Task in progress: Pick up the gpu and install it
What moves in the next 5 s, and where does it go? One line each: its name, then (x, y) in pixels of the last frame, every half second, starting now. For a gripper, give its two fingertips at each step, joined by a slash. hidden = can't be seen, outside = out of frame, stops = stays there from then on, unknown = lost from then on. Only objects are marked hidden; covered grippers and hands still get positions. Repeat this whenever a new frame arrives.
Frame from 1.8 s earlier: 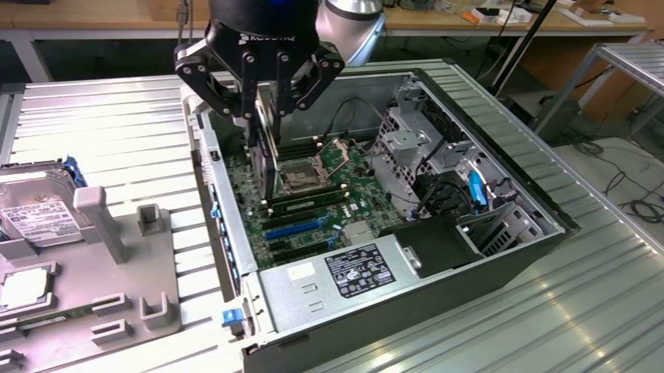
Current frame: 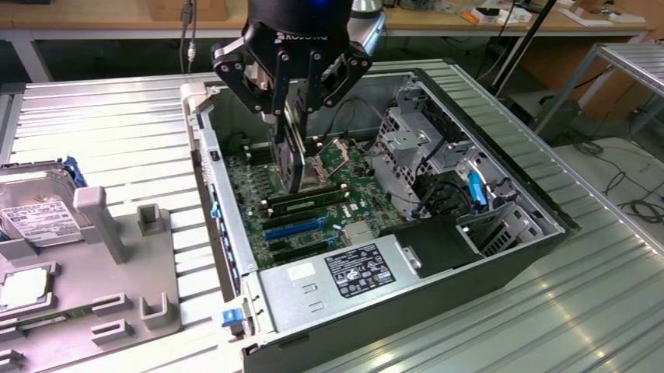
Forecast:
graphics card: (287, 139) (294, 138) (301, 136) (308, 135) (315, 134) (323, 133) (333, 131) (344, 130) (355, 127) stops
gripper: (297, 134)/(281, 136) (302, 133)/(286, 135) (308, 132)/(292, 134) (317, 131)/(302, 133) (325, 130)/(309, 132) (334, 129)/(319, 130) (342, 127)/(328, 129) (355, 126)/(341, 127) (366, 124)/(352, 125) (373, 123)/(360, 124) (373, 123)/(360, 124)

